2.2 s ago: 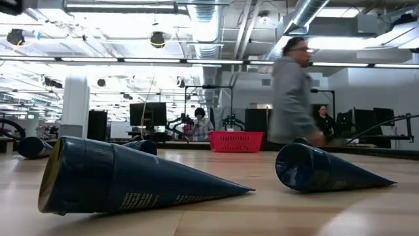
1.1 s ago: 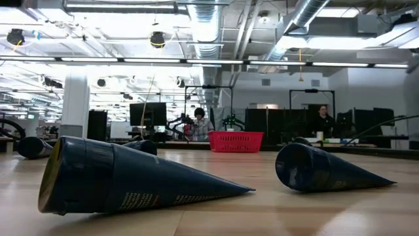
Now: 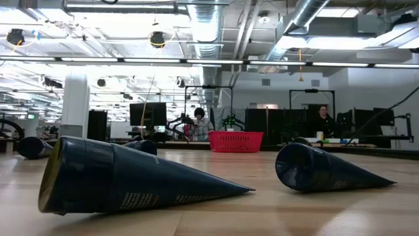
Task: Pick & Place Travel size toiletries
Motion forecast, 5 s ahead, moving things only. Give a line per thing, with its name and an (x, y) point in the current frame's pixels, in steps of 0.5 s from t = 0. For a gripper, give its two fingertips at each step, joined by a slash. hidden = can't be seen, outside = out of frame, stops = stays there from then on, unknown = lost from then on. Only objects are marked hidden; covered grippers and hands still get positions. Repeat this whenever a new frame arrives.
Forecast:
dark blue toiletry tube: (326, 170) (326, 170) (326, 170) (326, 170) (332, 171) (335, 167) (310, 116) (287, 51) hidden hidden hidden
robot's right gripper: outside outside/(267, 3) (325, 62)/(294, 91) (321, 102)/(279, 127) (361, 184)/(301, 186) (313, 189)/(289, 184) (272, 133)/(260, 137) (294, 8)/(281, 28) outside outside outside

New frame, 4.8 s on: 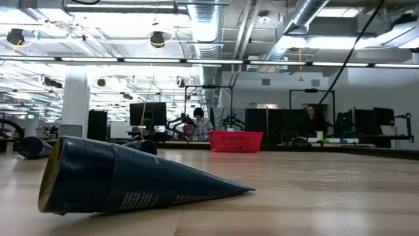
dark blue tube with yellow cap label: (131, 178) (131, 178) (131, 178) (172, 182) (182, 178) (205, 142) (281, 63) (378, 1) hidden hidden hidden
robot's right gripper: outside outside (166, 39)/(155, 72) (153, 199)/(146, 178) (202, 207)/(194, 192) (221, 172)/(216, 170) (277, 84)/(267, 91) outside outside outside outside/(356, 21)

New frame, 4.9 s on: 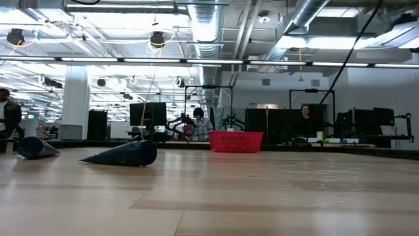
dark blue toiletry tube: (124, 155) (124, 155) (124, 155) (114, 155) (103, 156) (105, 155) (133, 105) hidden hidden hidden hidden
robot's right gripper: outside (171, 19)/(186, 41) (114, 79)/(139, 92) (110, 147)/(139, 146) (128, 162)/(148, 159) (132, 163)/(145, 160) (145, 119)/(155, 121) outside/(286, 14) outside outside outside

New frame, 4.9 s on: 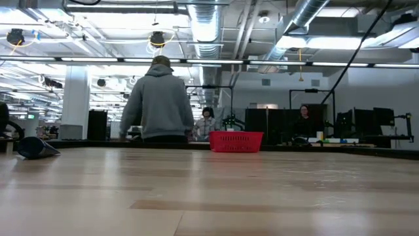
dark blue toiletry tube: (37, 148) (37, 148) (37, 148) (37, 148) (37, 148) (35, 148) (33, 148) (37, 146) (77, 106) (124, 57) (161, 18)
robot's left gripper: outside (91, 40)/(95, 16) (25, 126)/(42, 121) (34, 130)/(61, 124) (14, 134)/(49, 130) (9, 147)/(46, 145) (4, 160)/(41, 158) (12, 158)/(32, 156) (64, 123)/(75, 116) (118, 44)/(116, 28) (156, 22)/(154, 9)
robot's right gripper: outside outside/(397, 3) outside/(396, 3) outside outside/(372, 5) outside/(367, 6) outside/(366, 7) outside/(359, 10) (287, 2)/(285, 25) outside outside/(214, 4)

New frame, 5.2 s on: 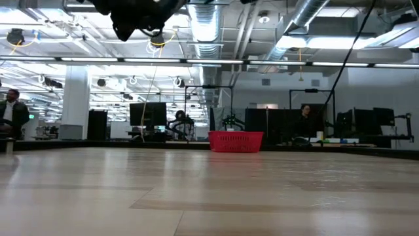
dark blue toiletry tube: (175, 2) hidden hidden hidden (204, 13) hidden hidden hidden hidden hidden hidden
robot's left gripper: (163, 24)/(161, 13) (167, 19)/(165, 9) (170, 16)/(169, 6) (170, 16)/(169, 5) (166, 21)/outside outside outside outside outside outside outside
robot's right gripper: outside/(204, 5) outside/(195, 1) outside outside outside outside outside outside outside outside (353, 3)/(353, 3)

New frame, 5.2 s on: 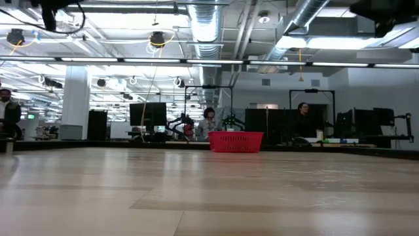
robot's left gripper: outside (107, 41)/(107, 41) (108, 51)/(108, 51) (108, 50)/(108, 50) (94, 13)/(94, 13) (91, 34)/(91, 33) (54, 8)/(53, 7) (58, 9)/(58, 9) stops
robot's right gripper: (353, 4)/(353, 4) (346, 24)/(346, 24) (335, 54)/(335, 54) (330, 58)/(330, 58) (321, 64)/(321, 64) (318, 69)/(318, 69) stops

